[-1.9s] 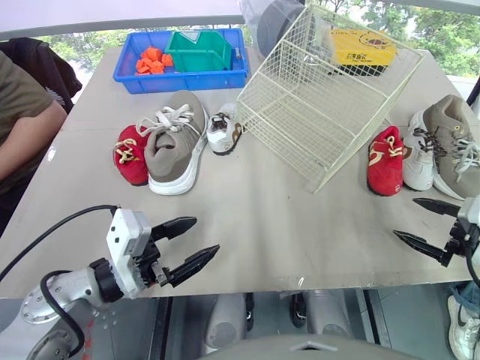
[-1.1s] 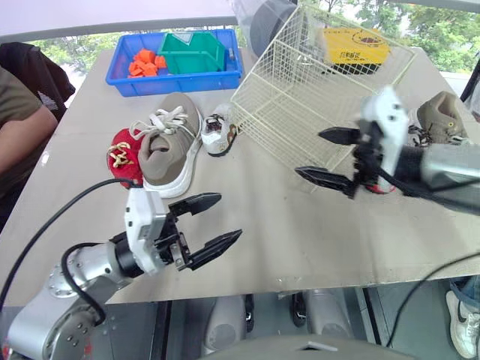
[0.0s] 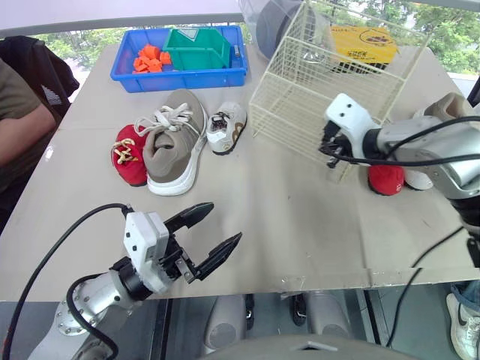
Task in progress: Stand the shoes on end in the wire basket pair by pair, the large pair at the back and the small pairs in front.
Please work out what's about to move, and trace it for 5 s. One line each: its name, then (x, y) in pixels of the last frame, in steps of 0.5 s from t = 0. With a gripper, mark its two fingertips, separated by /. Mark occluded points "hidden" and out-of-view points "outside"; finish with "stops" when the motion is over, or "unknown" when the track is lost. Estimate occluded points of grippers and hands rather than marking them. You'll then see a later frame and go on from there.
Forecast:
cream wire basket: (331, 92) (313, 98) (298, 103) (296, 105) (301, 103) (305, 103) (311, 103) stops
large taupe sneaker: (175, 144) (168, 146) (162, 149) (161, 149) (162, 149) (166, 147) (173, 145) (175, 142) (160, 58) (258, 77) (284, 108)
large taupe sneaker: (452, 147) (445, 145) (437, 144) (435, 143) (439, 143) (443, 144) (450, 146) (451, 146) (451, 146) stops
small white shoe: (226, 128) (220, 131) (213, 132) (212, 133) (213, 133) (217, 131) (222, 129) (223, 129) (223, 129) (219, 129) hidden
small white shoe: (419, 157) (411, 155) (404, 153) (403, 153) (404, 153) (409, 154) (416, 156) stops
small red shoe: (131, 156) (125, 159) (118, 163) (116, 164) (117, 163) (123, 160) (130, 157) (132, 156) (131, 156) (125, 159) (122, 160)
left gripper: (214, 204)/(242, 232) (206, 207)/(235, 234) (194, 214)/(224, 241) (193, 212)/(223, 239) (184, 200)/(215, 226) (134, 179)/(174, 190) (141, 163)/(173, 166) (147, 160)/(167, 160) (114, 99)/(141, 92) (192, 95)/(206, 114) (206, 106)/(212, 129)
right gripper: (324, 137)/(319, 149) (326, 150)/(323, 159) (324, 155)/(321, 164) (313, 158)/(311, 167) (308, 148)/(307, 188) (313, 152)/(302, 205) (314, 160)/(303, 214) (314, 159)/(303, 213) (309, 78)/(298, 136) (322, 16)/(317, 67) (293, 72)/(303, 97)

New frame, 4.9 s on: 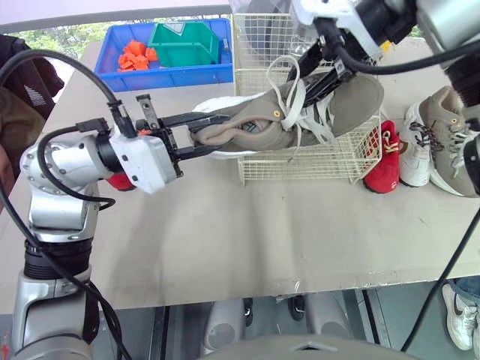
cream wire basket: (312, 103) (312, 103) (312, 103) (312, 103) (312, 103) (312, 103) (307, 102) (302, 100) stops
large taupe sneaker: (287, 116) (275, 76) (245, 62) (233, 70) (239, 39) (259, 8) (275, 26) (279, 50) (281, 52) stops
small white shoe: hidden (213, 129) (219, 128) (223, 128) (223, 128) (223, 128) (219, 128) (215, 128) stops
left gripper: (227, 117)/(228, 142) (121, 63)/(146, 76) (160, 77)/(188, 78) (220, 99)/(239, 95) (210, 39)/(226, 37) (224, 0)/(240, 0) (247, 19)/(260, 27) (237, 29)/(250, 47) (196, 8)/(214, 31) (251, 102)/(268, 131) (299, 141)/(321, 179)
right gripper: (289, 79)/(300, 105) (310, 45)/(313, 63) (296, 46)/(293, 59) (281, 62)/(276, 73) (324, 78)/(301, 107) (367, 92)/(325, 131) (381, 103)/(335, 142) (387, 111)/(341, 150) (390, 112)/(347, 151) (442, 104)/(408, 134) (478, 110)/(457, 139)

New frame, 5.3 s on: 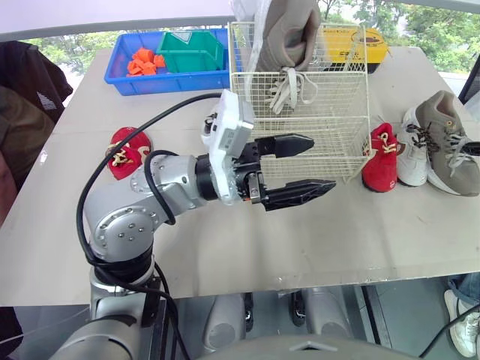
cream wire basket: (299, 100) (299, 100) (295, 100) (294, 101) (294, 101) (294, 101) (293, 101) (289, 101) (286, 101) (293, 101) (293, 101)
large taupe sneaker: (281, 54) (281, 54) (275, 54) (274, 54) (274, 54) (274, 54) (273, 54) (270, 54) (267, 54) (274, 54) (274, 54)
large taupe sneaker: (445, 142) (445, 142) (442, 142) (439, 142) (440, 142) (443, 143) (442, 143) (434, 141) (427, 138) (437, 127) (454, 88)
small white shoe: (412, 155) (412, 155) (409, 153) (404, 152) (404, 152) (406, 153) (405, 153) (400, 152) (395, 151) (402, 153) (402, 153)
small red shoe: (128, 156) (128, 156) (125, 157) (122, 159) (123, 158) (125, 157) (125, 157) (121, 158) (116, 160) (121, 158) (121, 158)
left gripper: (314, 142)/(336, 183) (319, 144)/(341, 188) (311, 140)/(335, 181) (307, 142)/(331, 181) (307, 142)/(330, 182) (307, 141)/(330, 183) (306, 141)/(329, 183) (304, 141)/(328, 183) (303, 142)/(327, 183) (306, 139)/(328, 182) (307, 134)/(327, 174)
right gripper: (478, 116)/(461, 148) (457, 124)/(441, 152) (452, 124)/(441, 154) (454, 120)/(440, 153) (456, 118)/(440, 151) (457, 117)/(439, 148) (454, 119)/(437, 146) (445, 125)/(434, 143) (437, 131)/(430, 140) (443, 123)/(439, 131) (467, 76)/(465, 88)

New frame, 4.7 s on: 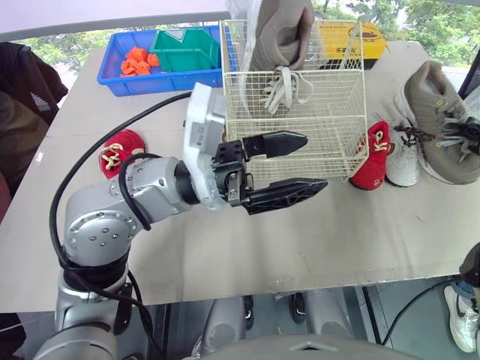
cream wire basket: (293, 101) (293, 101) (293, 101) (293, 101) (290, 98) (293, 99) (297, 100) (300, 100) (304, 100) stops
large taupe sneaker: (274, 54) (274, 54) (274, 54) (274, 54) (268, 50) (269, 51) (272, 52) (276, 52) (280, 51) stops
large taupe sneaker: (441, 124) (463, 64) (385, 20) (345, 8) (325, 35) (324, 47) (327, 51) (330, 51) (335, 51) stops
small white shoe: (402, 153) (402, 153) (402, 153) hidden (397, 152) (401, 153) (403, 154) (405, 154) (408, 156) stops
small red shoe: (121, 158) (121, 158) (121, 158) (121, 158) (121, 158) (121, 158) (123, 157) (129, 155) (136, 152) (141, 150) (144, 152)
left gripper: (307, 139)/(329, 182) (307, 130)/(325, 169) (280, 124)/(303, 154) (248, 109)/(276, 135) (229, 104)/(262, 128) (223, 115)/(255, 137) (204, 137)/(234, 153) (169, 155)/(199, 161) (144, 152)/(178, 153) (133, 149)/(169, 146) (177, 144)/(203, 143)
right gripper: (447, 122)/(443, 130) (478, 45)/(478, 60) (411, 7)/(408, 13) (362, 0)/(360, 1) (339, 25)/(338, 36) (359, 50)/(337, 67) (361, 97)/(335, 129) (333, 149)/(324, 199) (321, 153)/(313, 206) (313, 155)/(306, 210) (320, 151)/(308, 204)

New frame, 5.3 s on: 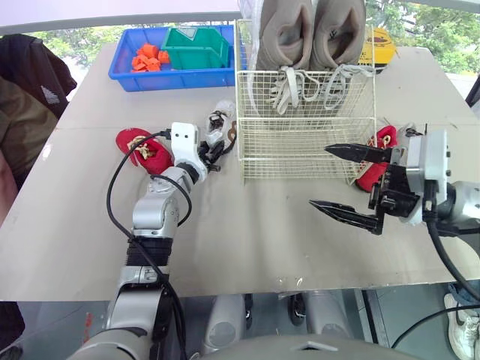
small white shoe: (222, 128) (220, 116) (217, 84) (274, 163) (271, 148) (251, 128) (226, 110) (237, 104) (254, 100) (267, 97) (265, 103)
left gripper: (204, 142)/(223, 141) (198, 136)/(211, 138) (171, 120)/(187, 131) (223, 155)/(222, 175) (194, 105)/(205, 135) (187, 92)/(209, 113) (210, 114)/(227, 112) (222, 104)/(232, 106) (239, 94)/(248, 106) (249, 94)/(257, 115) (224, 130)/(240, 160)
right gripper: (325, 148)/(309, 201) (328, 132)/(314, 186) (330, 81)/(323, 141) (280, 105)/(298, 154) (284, 127)/(288, 148) (271, 117)/(269, 133) (252, 113)/(244, 125) (279, 115)/(265, 137) (321, 125)/(297, 161) (361, 135)/(328, 179) (390, 144)/(358, 173)

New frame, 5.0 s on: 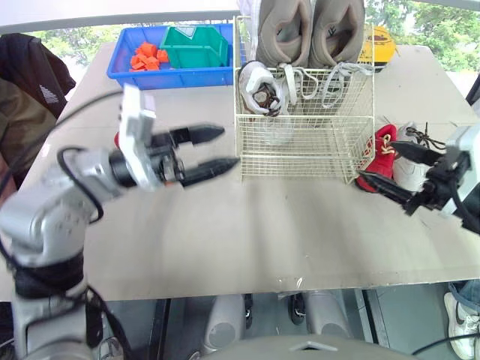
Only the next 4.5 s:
cream wire basket: (305, 99) (299, 101) (297, 101) (295, 101) (294, 101) (295, 101) (296, 101) (299, 102) (303, 103) (307, 103)
large taupe sneaker: (281, 49) (276, 51) (274, 51) (271, 51) (271, 51) (272, 51) (274, 52) (277, 52) (282, 52) (287, 52)
large taupe sneaker: (336, 49) (329, 51) (327, 51) (325, 51) (324, 51) (326, 52) (329, 53) (332, 54) (337, 55) (343, 56)
small white shoe: (409, 156) (404, 155) (419, 129) (434, 102) (427, 90) (388, 98) (348, 106) (326, 111) (330, 113) (333, 114)
left gripper: (224, 130)/(240, 160) (281, 157)/(302, 200) (279, 155)/(299, 196) (278, 153)/(296, 193) (266, 151)/(286, 188) (241, 148)/(264, 179) (215, 146)/(241, 171) (190, 147)/(219, 165) (165, 153)/(196, 162) (141, 159)/(173, 159)
right gripper: (390, 144)/(358, 173) (443, 141)/(404, 160) (444, 117)/(417, 132) (445, 93)/(430, 105) (434, 83)/(422, 95) (402, 95)/(380, 111) (371, 107)/(339, 126) (343, 118)/(310, 146) (320, 128)/(298, 172) (297, 139)/(287, 197)

